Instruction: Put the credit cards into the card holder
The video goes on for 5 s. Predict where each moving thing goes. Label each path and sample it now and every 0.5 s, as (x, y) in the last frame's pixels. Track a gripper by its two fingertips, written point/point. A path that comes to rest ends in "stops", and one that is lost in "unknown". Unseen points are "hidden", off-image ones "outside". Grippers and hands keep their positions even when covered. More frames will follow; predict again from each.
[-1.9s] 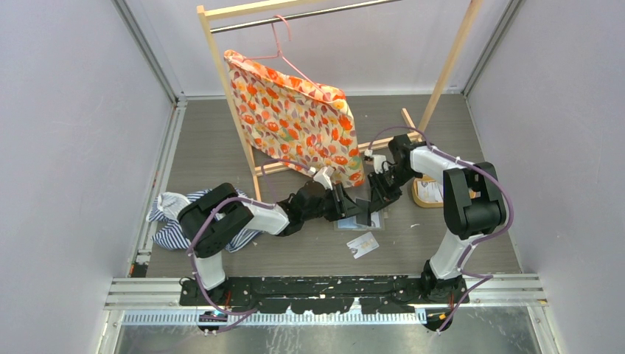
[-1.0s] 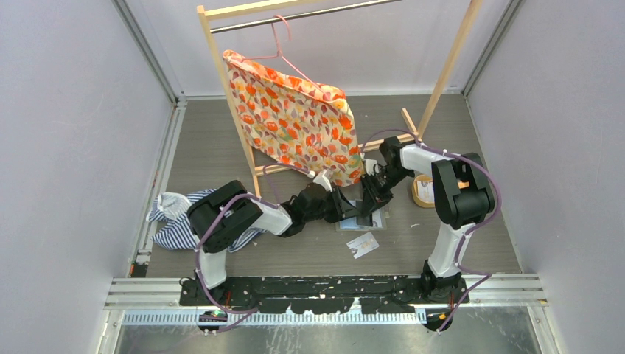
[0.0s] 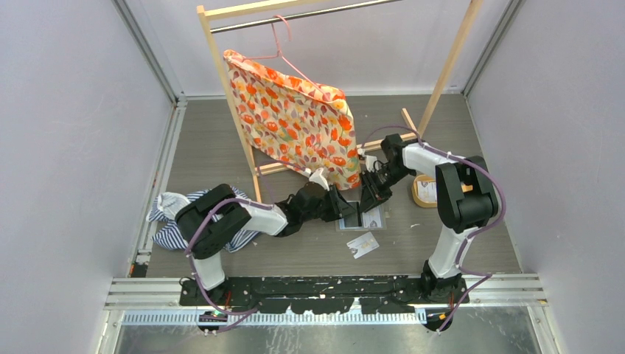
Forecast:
black credit card: (353, 214) (353, 214) (353, 214) (353, 214) (353, 214) (353, 213) (356, 212) (360, 210) (367, 212) (375, 213) (379, 214)
robot's left gripper: (350, 211)/(355, 210) (343, 213)/(351, 211) (342, 216)/(351, 214) (341, 216)/(351, 214) (342, 216)/(351, 214) (348, 216)/(355, 215) (351, 214)/(354, 214) (361, 212)/(369, 211) (370, 215)/(379, 214) (374, 218)/(384, 217) (377, 219)/(388, 220)
robot's right gripper: (360, 211)/(363, 211) (359, 217)/(361, 217) (360, 216)/(361, 217) (360, 216)/(361, 217) (360, 217)/(361, 217) (359, 216)/(361, 217) (359, 212)/(363, 212) (366, 206)/(369, 206) (379, 195)/(382, 195) (385, 190)/(388, 190) (395, 187)/(398, 187)

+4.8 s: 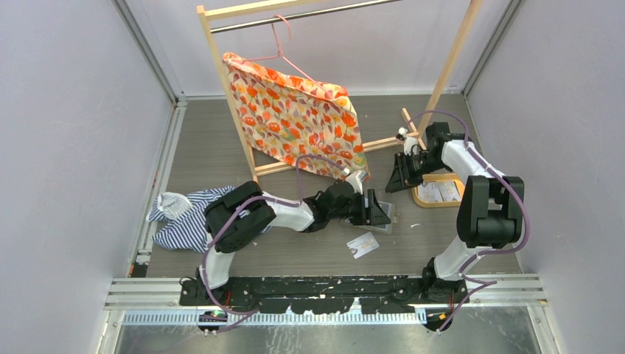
robot's left gripper: (378, 220)/(390, 220) (349, 202)/(366, 212) (297, 175)/(320, 184) (296, 181)/(318, 192) (295, 183)/(317, 194) (293, 188)/(314, 198) (297, 188)/(317, 198) (313, 195)/(328, 197) (353, 204)/(365, 205) (399, 204)/(410, 206) (410, 201)/(421, 202)
robot's right gripper: (387, 190)/(390, 190) (417, 178)/(429, 176) (428, 184)/(444, 185) (416, 185)/(435, 185) (419, 185)/(434, 185) (418, 185)/(434, 185) (419, 187)/(435, 187) (421, 181)/(436, 182) (417, 182)/(431, 184) stops

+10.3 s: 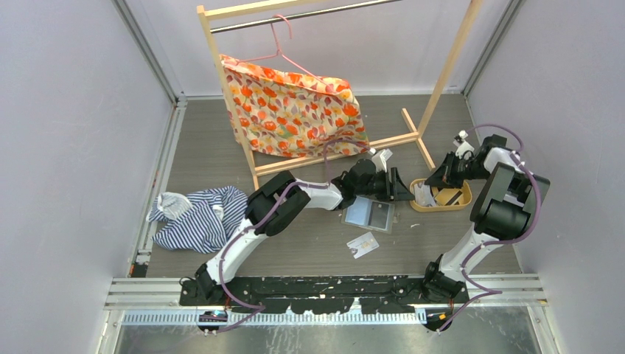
silver credit card: (426, 194) (434, 187) (404, 185) (399, 187) (395, 192) (376, 204) (360, 207) (359, 205) (362, 205) stops
robot's left gripper: (406, 197)/(414, 197) (405, 192)/(413, 192) (392, 199)/(404, 196) (391, 192)/(396, 189) (389, 182)/(389, 181) (367, 199)/(367, 199) (356, 195)/(356, 195) (357, 196)/(357, 196) stops
robot's right gripper: (426, 183)/(426, 184) (439, 175)/(439, 175) (408, 173)/(408, 173) (402, 174)/(402, 174) (397, 179)/(397, 179) (394, 190)/(396, 186) (392, 205)/(393, 204) (392, 208)/(393, 207) stops

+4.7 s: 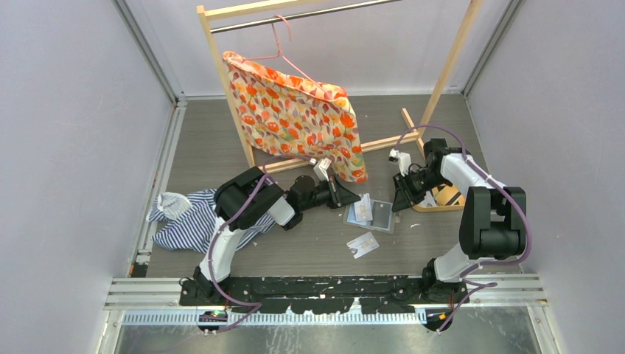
silver credit card: (362, 207) (365, 209) (369, 214) (371, 216) (373, 217) (374, 218) (375, 219) (375, 220) (375, 220) (379, 220) (386, 219)
robot's left gripper: (360, 197)/(360, 197) (362, 199)/(362, 199) (367, 204)/(367, 204) (368, 207)/(368, 206) (370, 207)/(370, 207) (372, 209)/(372, 209) (374, 209)/(375, 209) (368, 208)/(378, 207) (362, 210)/(369, 210) (370, 221)/(374, 221) (377, 222)/(382, 221)

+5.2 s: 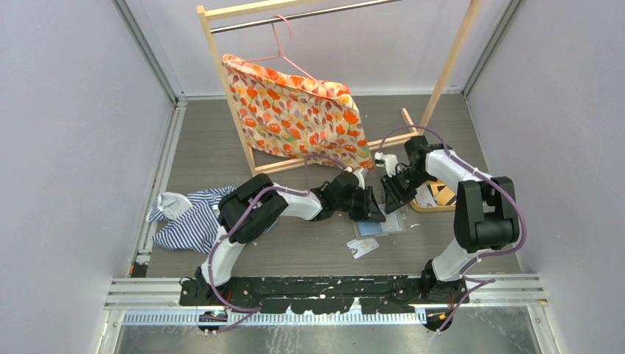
robot's left gripper: (380, 221)/(386, 220) (381, 219)/(386, 218) (383, 220)/(389, 219) (372, 221)/(382, 220) (338, 221)/(359, 224) (339, 227)/(357, 222) (358, 223)/(371, 216) (360, 224)/(361, 223) (355, 224)/(356, 224) (355, 222)/(356, 222) (375, 211)/(381, 208)
robot's right gripper: (387, 212)/(390, 210) (400, 206)/(401, 206) (397, 210)/(398, 210) (392, 202)/(395, 200) (389, 213)/(392, 210) (392, 222)/(394, 220) (392, 222)/(395, 220) (386, 211)/(391, 208) (393, 206)/(400, 202) (395, 205)/(395, 205) (386, 202)/(386, 202)

